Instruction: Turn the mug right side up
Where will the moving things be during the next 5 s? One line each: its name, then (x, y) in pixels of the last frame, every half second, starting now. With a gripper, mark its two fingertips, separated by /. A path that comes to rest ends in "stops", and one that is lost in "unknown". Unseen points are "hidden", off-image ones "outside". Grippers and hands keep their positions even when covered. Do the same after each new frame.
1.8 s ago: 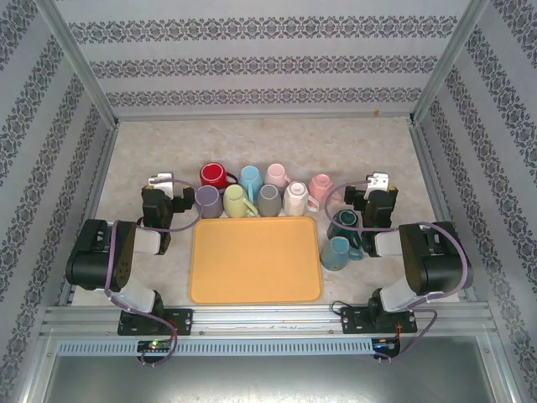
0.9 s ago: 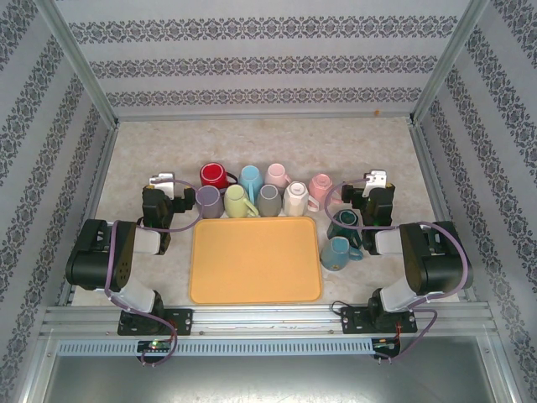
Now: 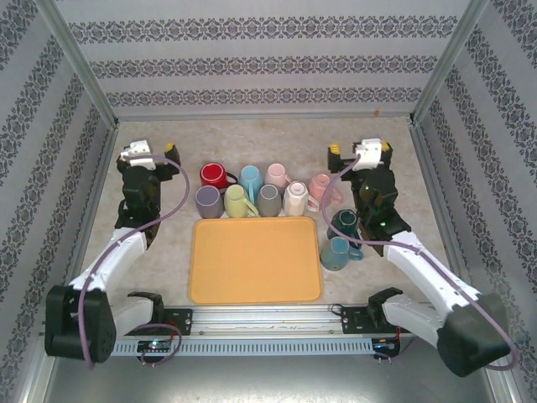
dark green mug: (344, 227) (344, 227) (344, 227) (344, 227) (344, 227) (344, 227) (344, 227) (349, 212) (345, 186) (322, 169) (302, 157)
robot's left gripper: (134, 152)/(167, 146) (191, 166)/(226, 174) (200, 187)/(233, 193) (212, 201)/(241, 211) (212, 202)/(240, 213) (210, 202)/(239, 212) (209, 201)/(238, 212) (209, 201)/(238, 212) (222, 201)/(248, 212) (276, 198)/(286, 209) (283, 190)/(281, 205)
robot's right gripper: (338, 144)/(373, 142) (315, 168)/(351, 157) (328, 200)/(362, 199) (332, 215)/(364, 209) (333, 219)/(364, 218) (332, 223)/(362, 221) (332, 223)/(357, 223) (340, 216)/(362, 219) (354, 171)/(377, 178) (318, 156)/(327, 168) (312, 151)/(312, 165)

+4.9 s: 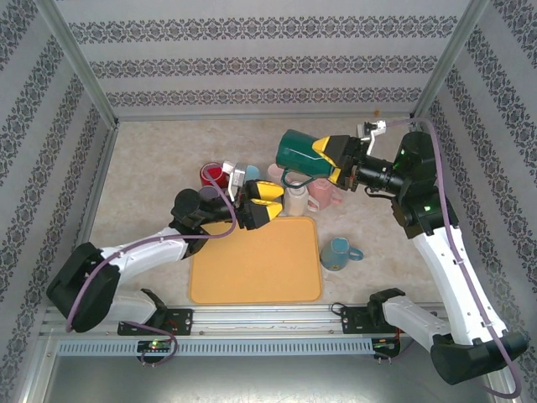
dark green mug: (303, 155) (299, 162) (294, 169) (281, 175) (254, 181) (231, 197) (212, 218) (205, 228) stops
robot's left gripper: (282, 190)/(281, 206) (284, 189)/(278, 204) (284, 188)/(281, 195) (283, 192)/(282, 194) (249, 180)/(251, 182) (204, 235)/(209, 237) (194, 246)/(199, 247) (202, 241)/(206, 241) (198, 240)/(207, 241) (191, 233)/(208, 234) (219, 219)/(234, 226)
robot's right gripper: (314, 148)/(316, 163) (306, 158)/(307, 172) (301, 168)/(302, 181) (302, 169)/(304, 180) (335, 160)/(347, 169) (328, 170)/(346, 180) (326, 177)/(343, 187) (325, 180)/(342, 191) (324, 182)/(342, 192) (321, 191)/(342, 200) (314, 233)/(341, 216)

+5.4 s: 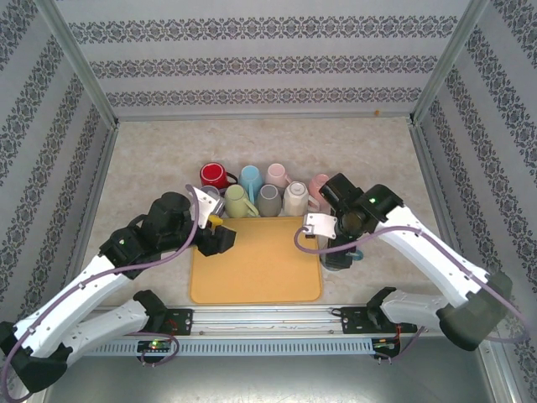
blue floral mug: (337, 254) (337, 254) (337, 254) (332, 243) (319, 221) (297, 186) (294, 163) (294, 159) (290, 166) (287, 172) (286, 174)
robot's left gripper: (223, 223)/(237, 233) (224, 222)/(237, 234) (224, 223)/(237, 234) (223, 222)/(236, 233) (225, 222)/(238, 232) (233, 212)/(247, 219) (257, 201)/(269, 209) (280, 194)/(284, 196) (284, 190)/(285, 192) (280, 190)/(280, 189) (279, 193)/(279, 193)
robot's right gripper: (332, 259)/(335, 227) (338, 264)/(340, 235) (335, 265)/(338, 241) (335, 259)/(338, 241) (314, 231)/(321, 213) (291, 188)/(306, 185) (296, 157)/(301, 167) (299, 155)/(299, 165) (291, 163)/(291, 172) (291, 169)/(291, 178) (291, 171)/(292, 181)

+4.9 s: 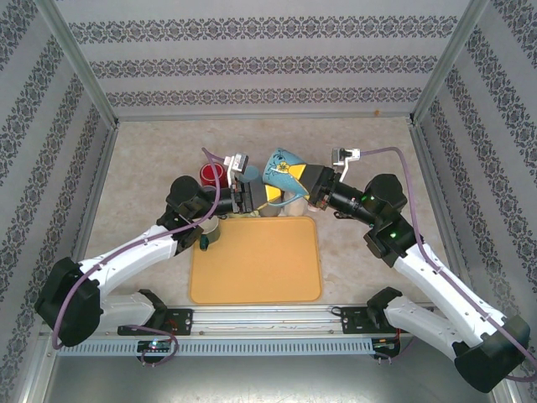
blue floral mug: (287, 173) (281, 179) (253, 214) (242, 222) (238, 224) (235, 223) stops
robot's left gripper: (280, 192)/(279, 192) (267, 197)/(267, 198) (242, 229)/(246, 231) (233, 237)/(238, 240) (230, 241)/(234, 242) (229, 239)/(234, 240) (227, 238)/(232, 239) (226, 235)/(235, 236) (225, 232)/(237, 233) (230, 212)/(243, 216) (217, 209)/(230, 215)
robot's right gripper: (291, 171)/(291, 179) (309, 175)/(315, 179) (327, 183)/(350, 182) (324, 193)/(350, 187) (318, 202)/(345, 195) (317, 205)/(344, 199) (317, 206)/(344, 200) (315, 207)/(342, 201) (314, 207)/(342, 201) (304, 212)/(330, 191) (288, 198)/(301, 172)

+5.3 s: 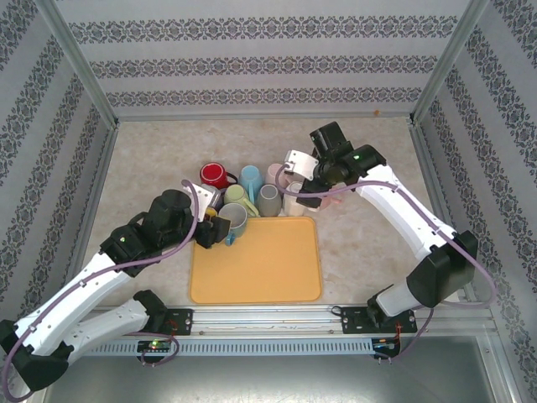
white mug: (297, 199) (297, 199) (297, 199) (297, 199) (298, 198) (300, 189) (302, 173) (295, 153) (294, 151) (290, 157) (288, 162)
robot's left gripper: (216, 214)/(229, 221) (214, 212)/(228, 221) (214, 213)/(227, 221) (214, 213)/(228, 221) (214, 212)/(227, 220) (212, 210)/(226, 218) (216, 210)/(231, 218) (243, 206)/(255, 213) (266, 185)/(269, 188) (274, 178)/(272, 180) (274, 179)/(273, 180)
robot's right gripper: (301, 195)/(312, 166) (294, 204)/(302, 177) (290, 202)/(299, 177) (291, 207)/(301, 185) (292, 205)/(299, 188) (297, 199)/(304, 181) (302, 172)/(319, 159) (298, 147)/(309, 152) (306, 148)/(308, 151) (298, 158)/(300, 161) (297, 162)/(298, 165)

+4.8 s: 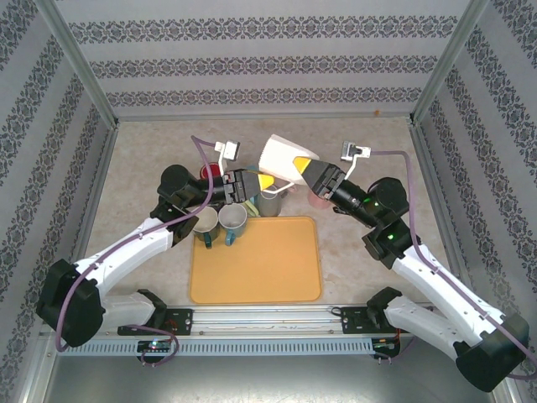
white mug: (287, 161) (286, 165) (279, 184) (271, 222) (266, 226) (265, 222) stops
robot's left gripper: (274, 178)/(273, 179) (272, 182)/(272, 183) (270, 200)/(273, 202) (261, 236)/(266, 238) (255, 239)/(260, 241) (255, 235)/(259, 237) (253, 230)/(267, 235) (247, 225)/(263, 232) (237, 203)/(252, 211) (239, 213)/(251, 222) (241, 213)/(253, 223)
robot's right gripper: (296, 161)/(297, 164) (297, 166)/(299, 167) (338, 166)/(362, 155) (332, 175)/(364, 166) (327, 181)/(358, 173) (321, 185)/(351, 180) (318, 188)/(348, 183) (305, 198)/(334, 187) (300, 188)/(323, 161) (310, 182)/(332, 164) (310, 192)/(330, 176)

